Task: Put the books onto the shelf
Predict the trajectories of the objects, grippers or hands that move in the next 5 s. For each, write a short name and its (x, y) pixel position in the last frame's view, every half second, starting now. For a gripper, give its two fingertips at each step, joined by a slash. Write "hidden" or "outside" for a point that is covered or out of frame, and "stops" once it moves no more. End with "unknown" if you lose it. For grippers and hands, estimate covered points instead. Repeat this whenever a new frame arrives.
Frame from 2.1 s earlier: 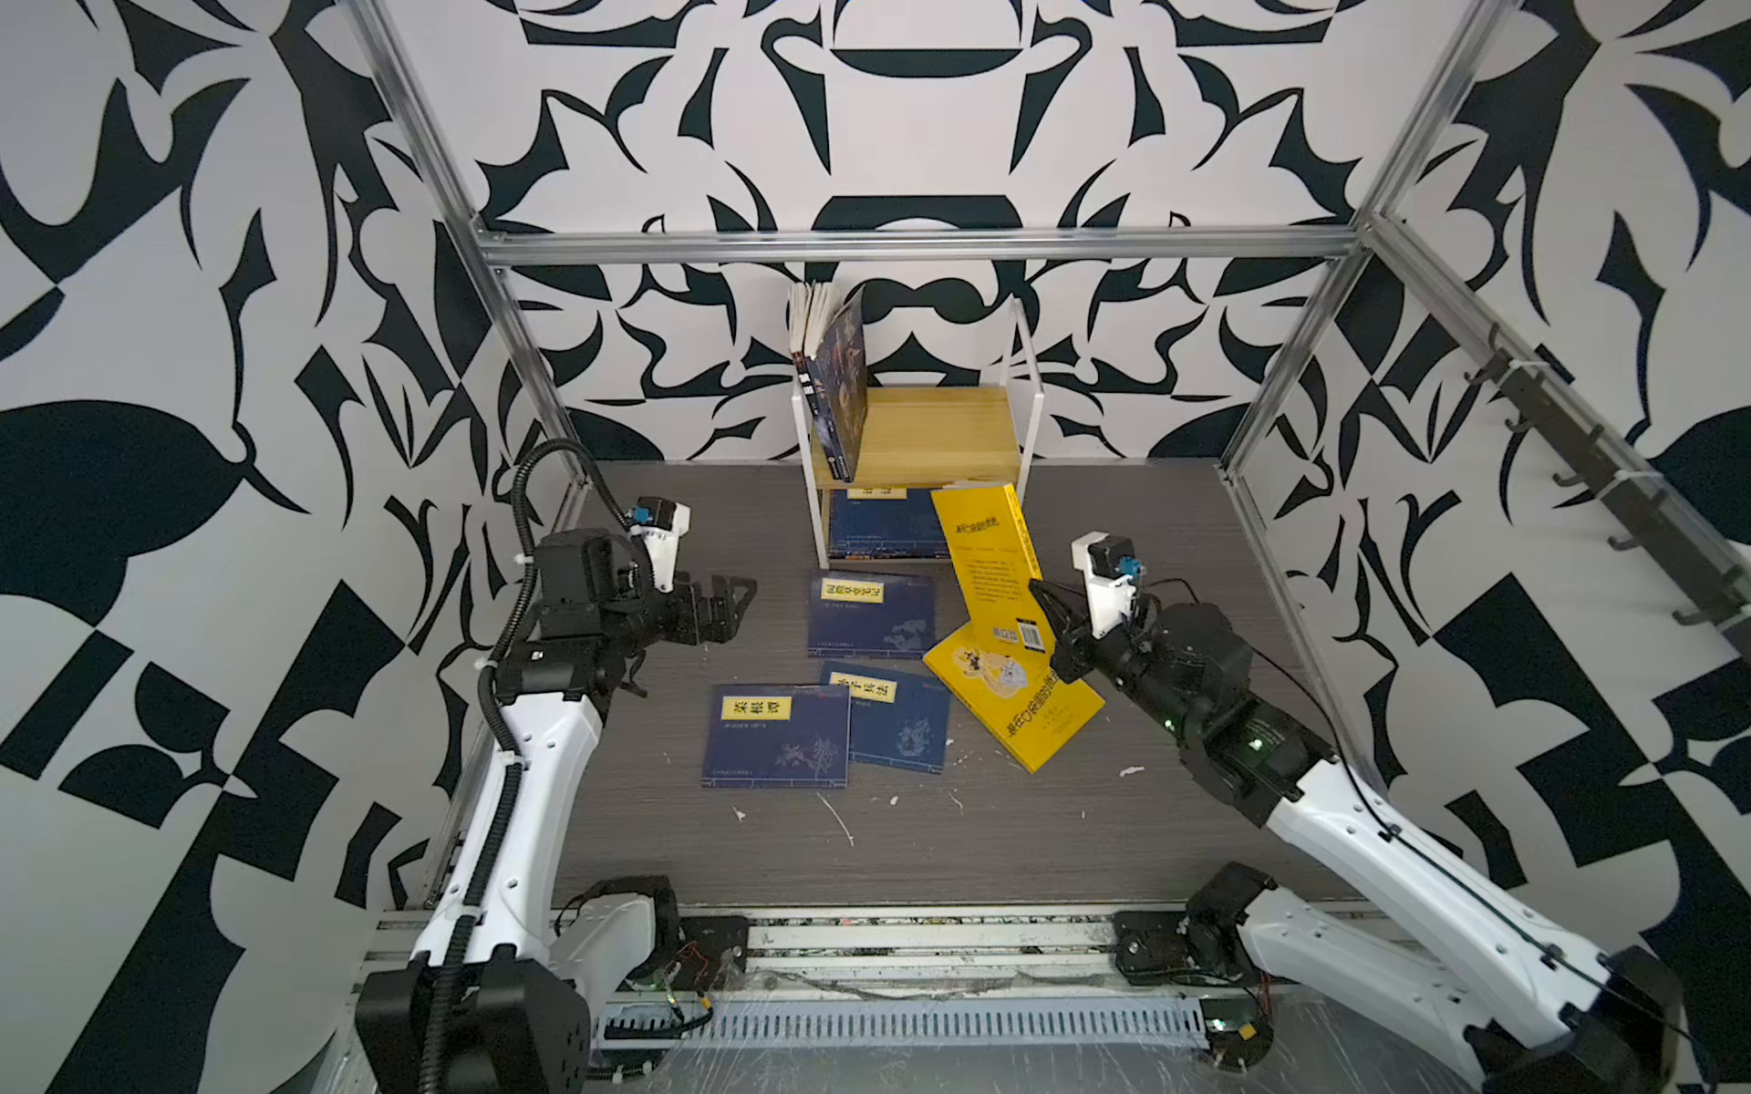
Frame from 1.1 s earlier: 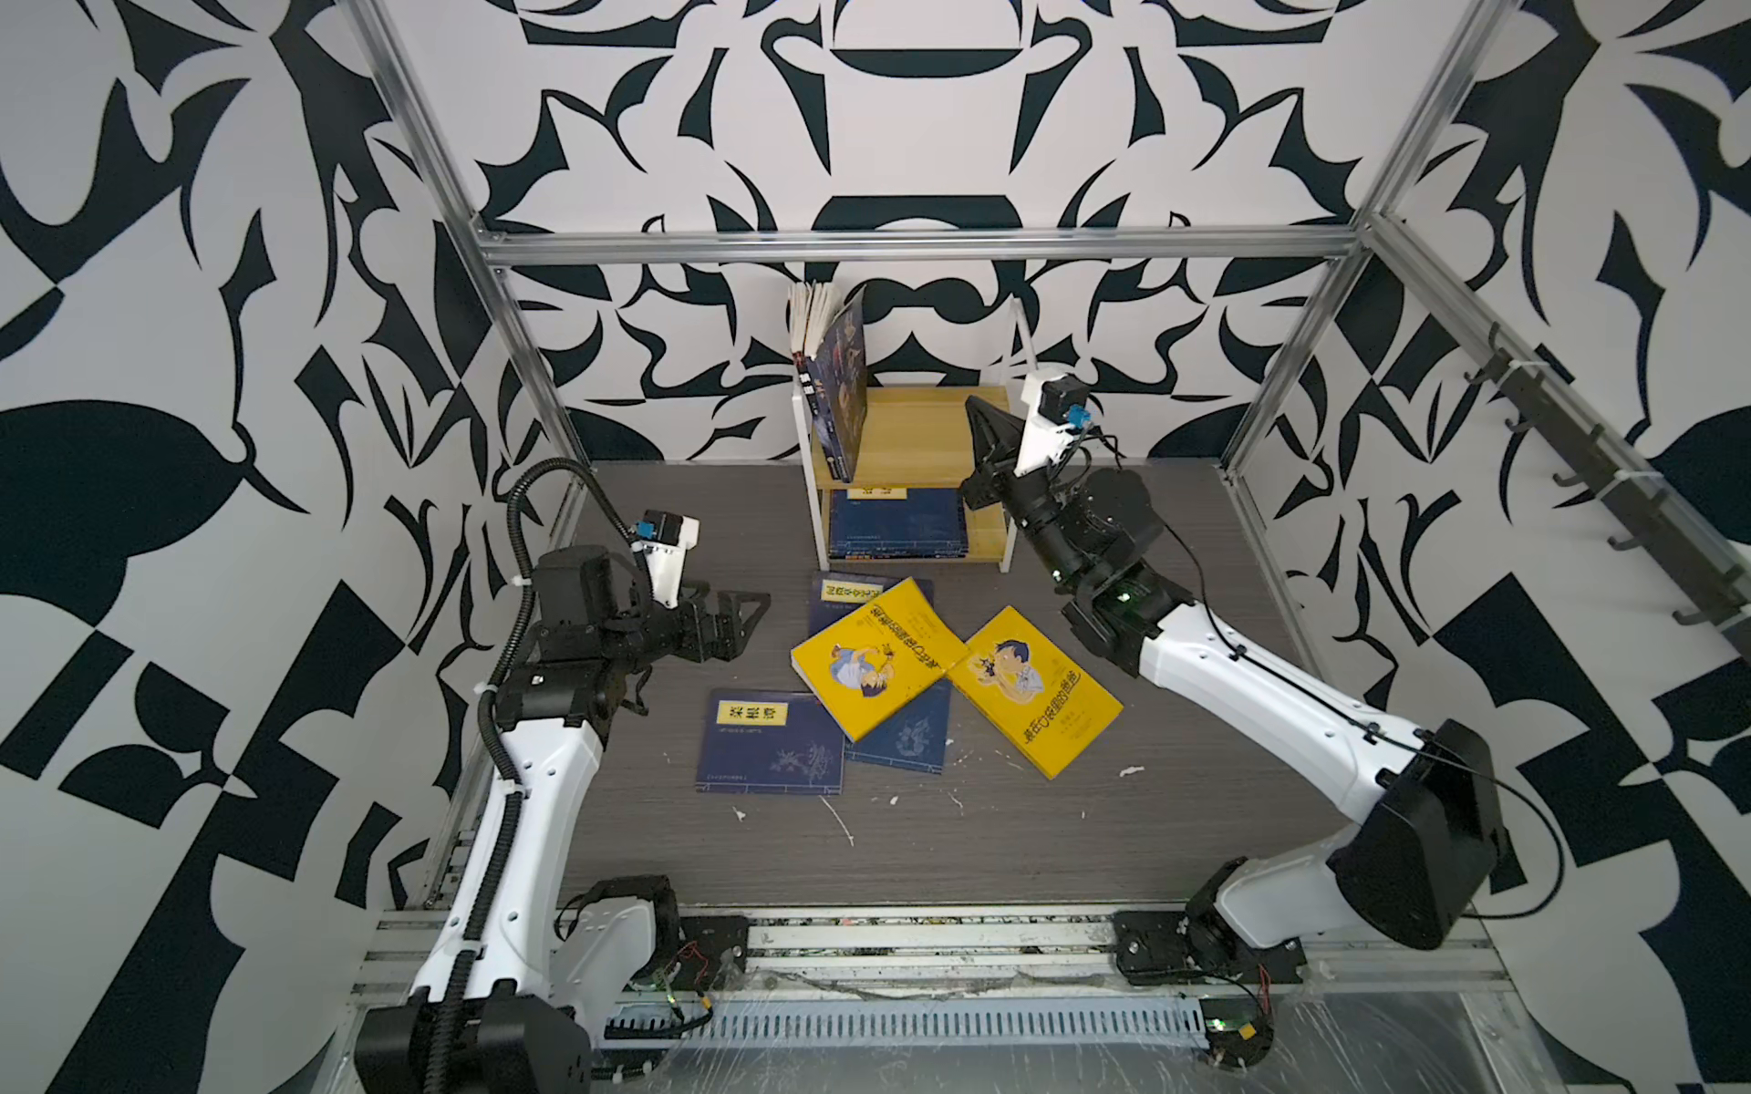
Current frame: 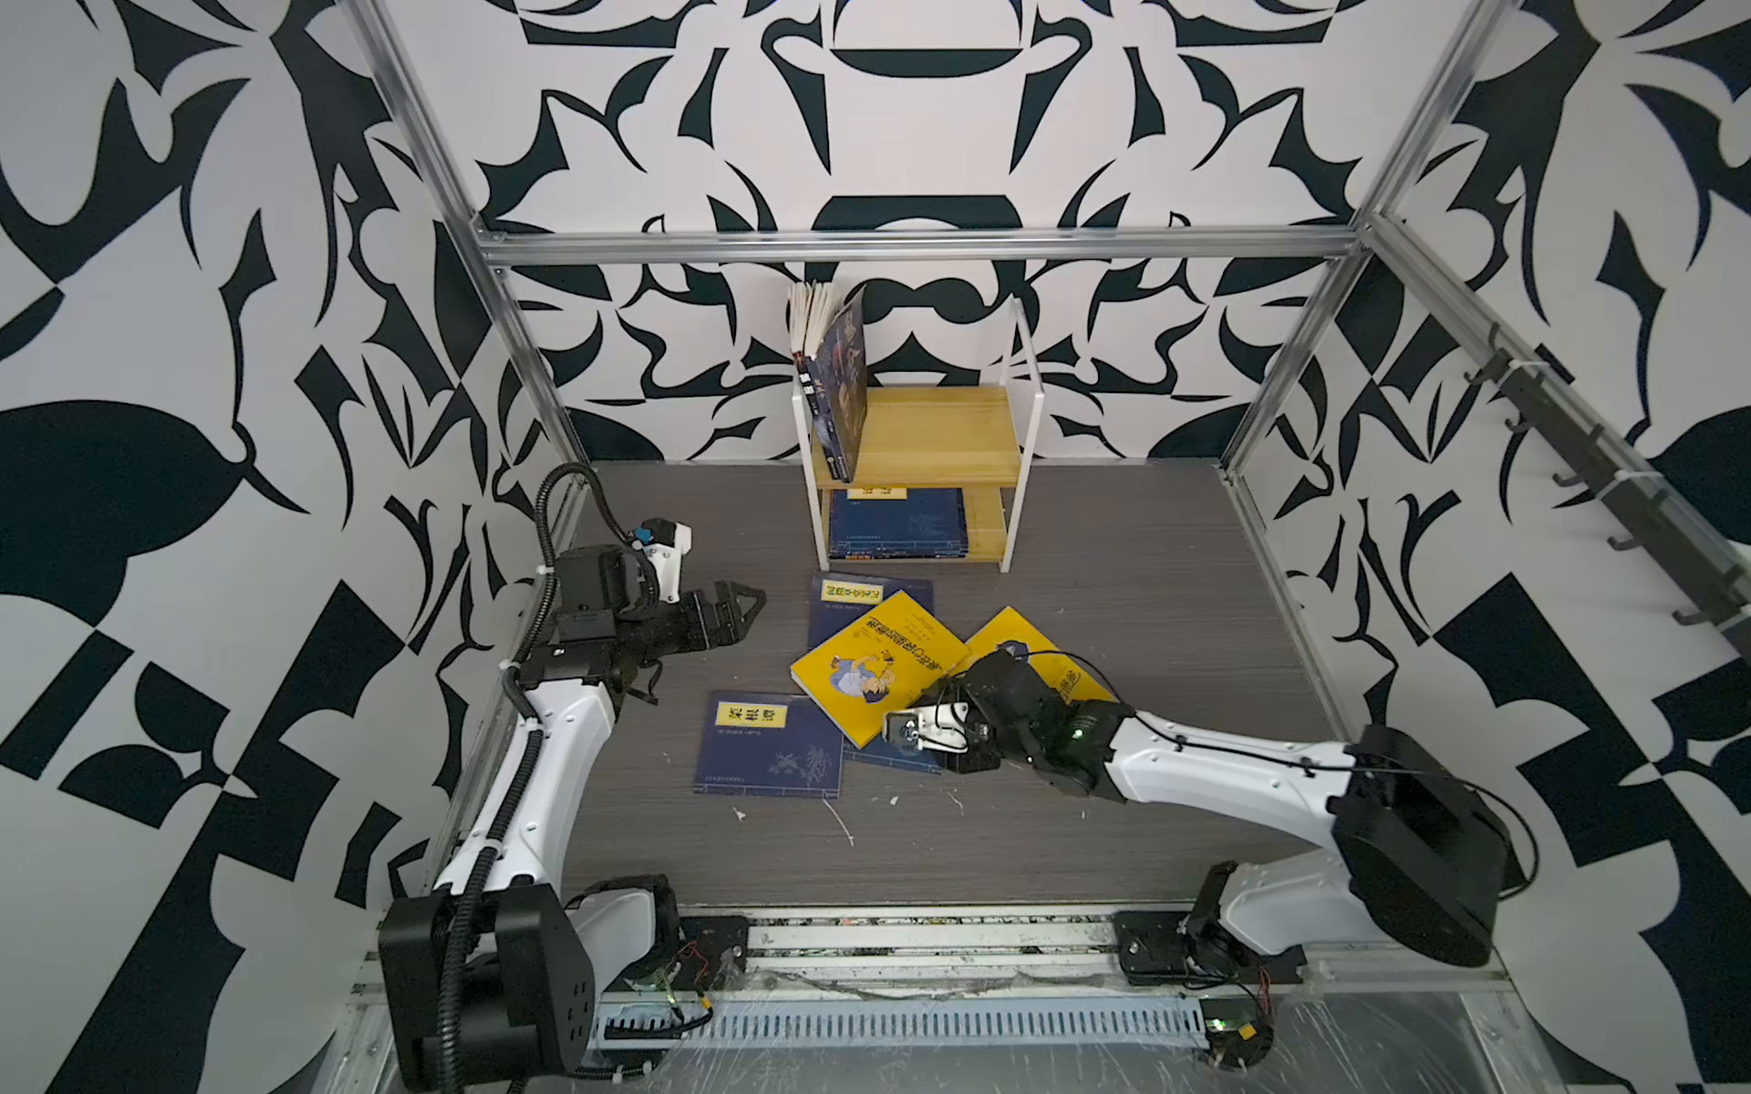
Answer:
yellow cartoon book: (878, 667) (878, 667) (878, 667) (879, 666) (880, 657) (874, 652) (873, 640) (885, 556) (892, 486) (890, 437) (889, 387)
robot's left gripper: (708, 605)/(761, 597) (717, 614)/(765, 601) (776, 630)/(800, 622) (804, 655)/(815, 651) (806, 654)/(816, 650) (779, 619)/(819, 614) (700, 591)/(760, 587) (666, 628)/(731, 625) (679, 627)/(742, 631) (695, 625)/(756, 635) (700, 621)/(762, 633)
robot's right gripper: (927, 732)/(928, 690) (913, 720)/(913, 686) (905, 705)/(905, 674) (908, 698)/(908, 673) (900, 682)/(900, 676) (896, 676)/(896, 672) (905, 664)/(906, 660) (917, 597)/(919, 594) (958, 484)/(962, 482) (946, 419)/(951, 419) (901, 406)/(906, 406)

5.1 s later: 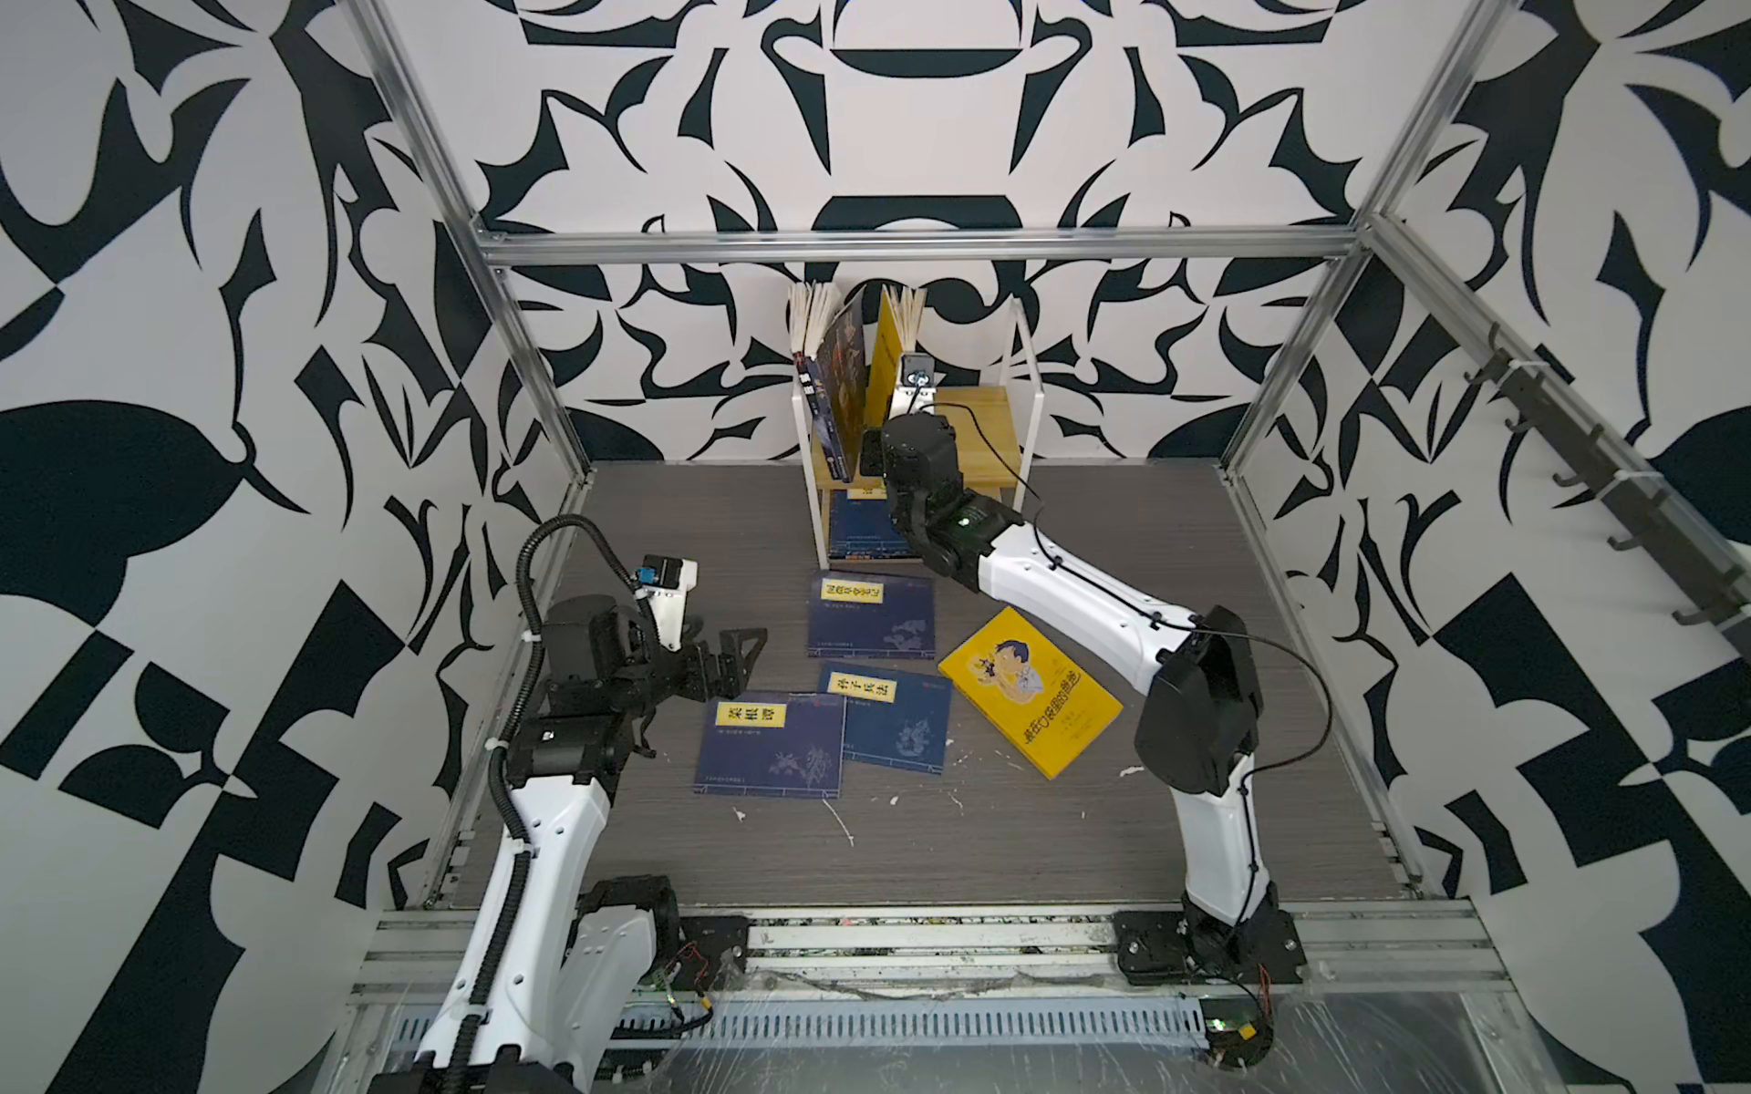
yellow cartoon book: (889, 377) (878, 375) (865, 375) (854, 375) (857, 376) (859, 377) (860, 379) (861, 380) (856, 380) stops
robot's right gripper: (895, 402)/(900, 402) (881, 395)/(886, 395) (866, 395)/(871, 395) (839, 410)/(855, 405) (836, 433)/(863, 419) (813, 429)/(841, 407) (813, 460)/(834, 440) (932, 405)/(932, 404) (882, 363)/(882, 363) (848, 339)/(848, 339) (856, 363)/(856, 363)

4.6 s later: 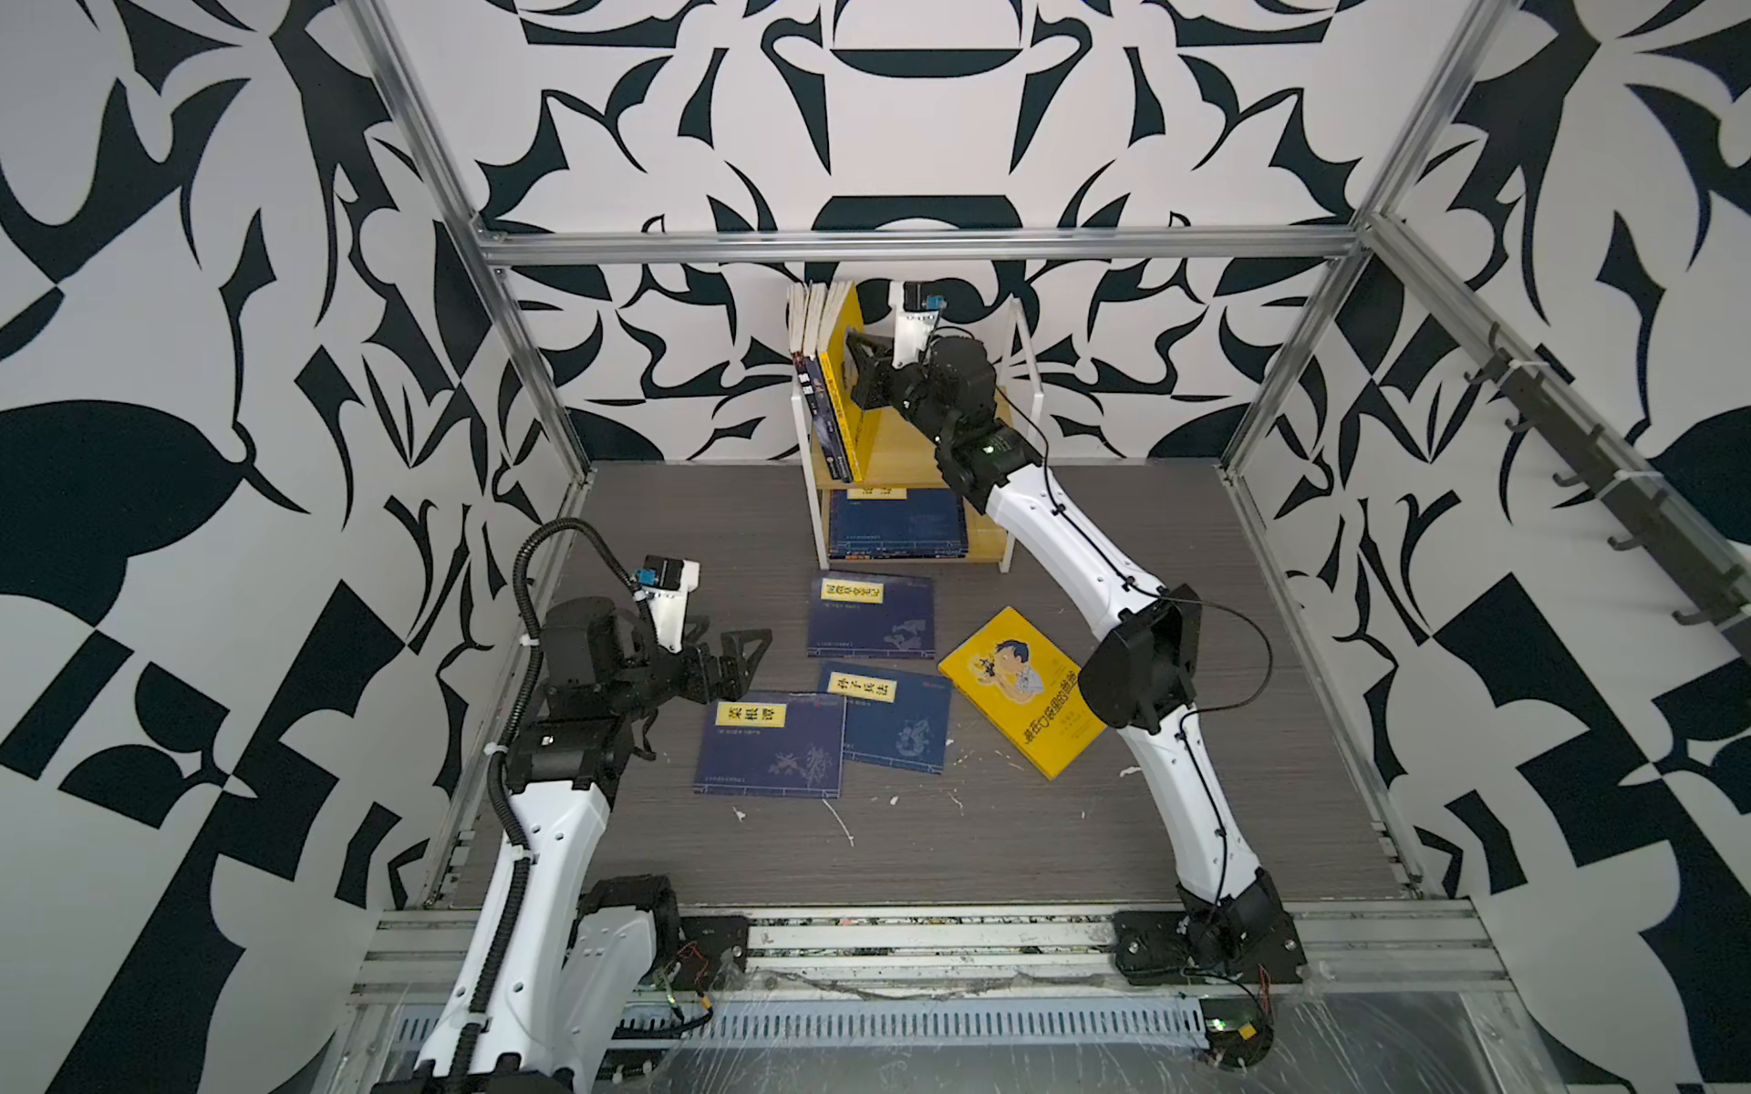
robot's left gripper: (709, 620)/(768, 634) (707, 621)/(767, 633) (704, 627)/(764, 634) (681, 614)/(745, 613) (675, 645)/(737, 637) (683, 676)/(738, 667) (713, 697)/(756, 687) (727, 699)/(758, 691) (745, 698)/(766, 692) (726, 686)/(779, 694) (730, 700)/(780, 722)
robot's right gripper: (846, 337)/(846, 337) (866, 364)/(867, 364) (906, 385)/(907, 384) (903, 515)/(925, 509) (876, 659)/(912, 650) (851, 717)/(886, 713) (830, 728)/(862, 728) (822, 705)/(846, 712) (817, 698)/(830, 705) (838, 703)/(857, 707) (804, 837)/(821, 792)

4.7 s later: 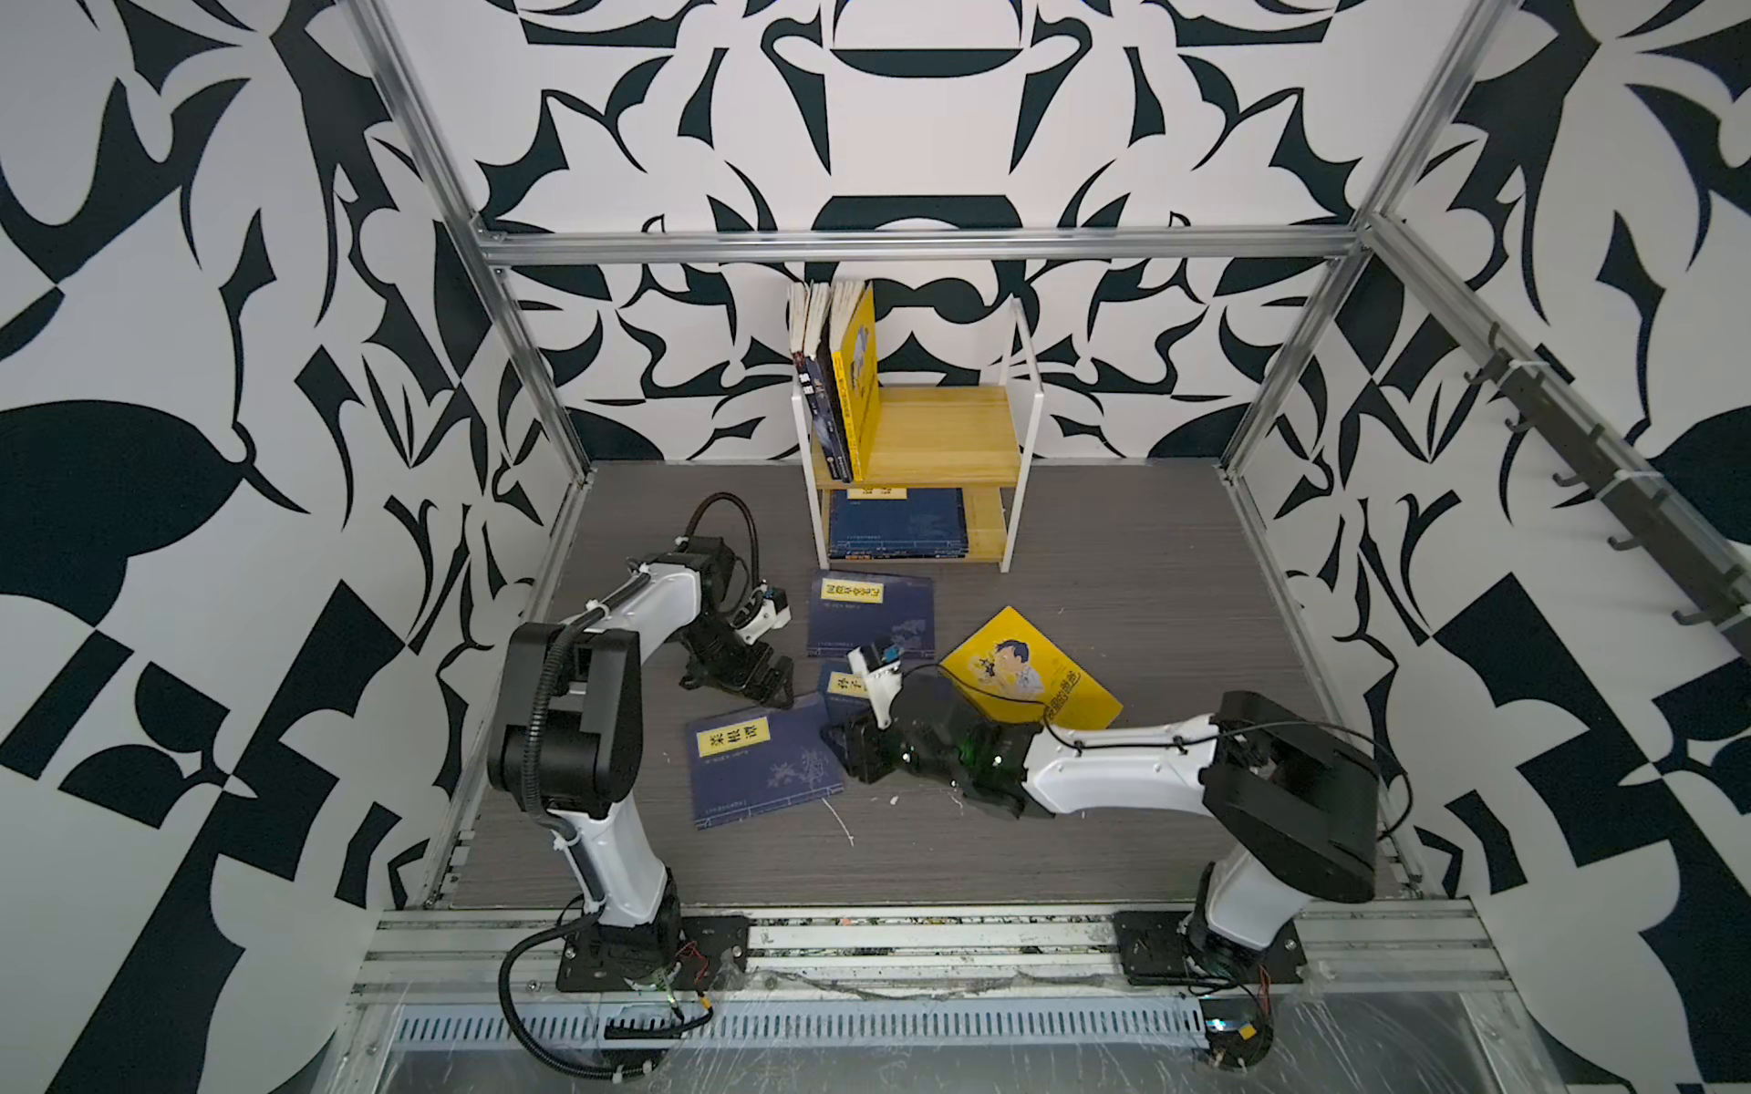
navy book with yellow label: (763, 760) (762, 759) (761, 758) (774, 755) (797, 735) (854, 655) (890, 592) (914, 542) (904, 536) stops
robot's left gripper: (736, 689)/(786, 706) (734, 703)/(778, 724) (749, 712)/(786, 731) (760, 722)/(790, 735) (725, 683)/(772, 702) (679, 639)/(741, 651) (669, 638)/(735, 646) (664, 622)/(726, 619) (673, 618)/(734, 619) stops
robot's right gripper: (822, 733)/(849, 720) (808, 838)/(817, 793) (797, 789)/(798, 755) (800, 744)/(799, 739) (818, 728)/(818, 727) (873, 654)/(873, 652) (936, 566)/(937, 565) (938, 534)/(938, 533) (925, 515)/(925, 513) (919, 541)/(919, 540) (916, 545)/(918, 531)

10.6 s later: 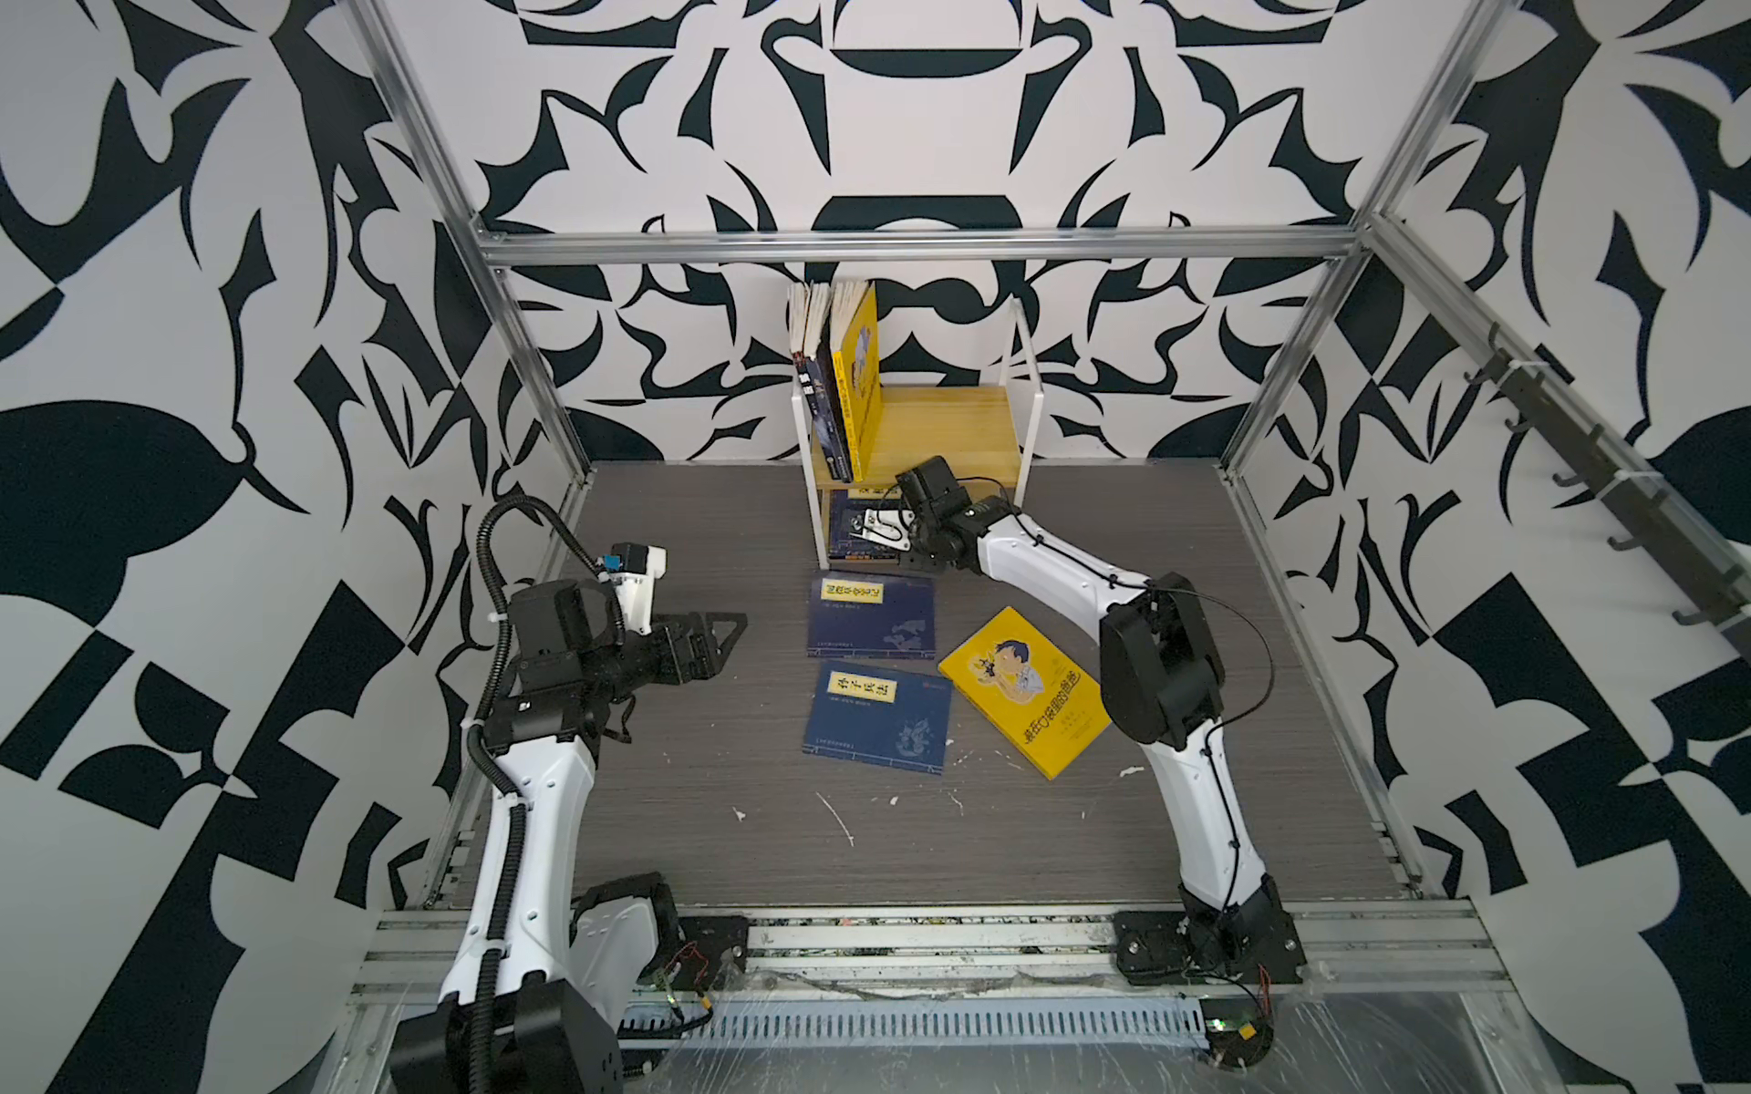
blue book with yellow label: (878, 717) (878, 717) (878, 717) (878, 717) (878, 717) (873, 715) (863, 708) (857, 699) (851, 688) stops
robot's left gripper: (689, 620)/(742, 619) (689, 620)/(742, 619) (714, 630)/(762, 627) (761, 666)/(802, 657) (782, 684)/(821, 664) (797, 683)/(835, 658) (804, 692)/(838, 663) (807, 676)/(822, 664) (802, 663)/(804, 661) stops
robot's right gripper: (907, 542)/(910, 521) (902, 534)/(907, 513) (899, 553)/(919, 521) (898, 660)/(934, 633) (943, 718)/(974, 714) (928, 725)/(957, 724) (912, 714)/(940, 713) (891, 699)/(918, 697) (896, 703)/(933, 696) (872, 722)/(906, 683) (852, 728)/(877, 686)

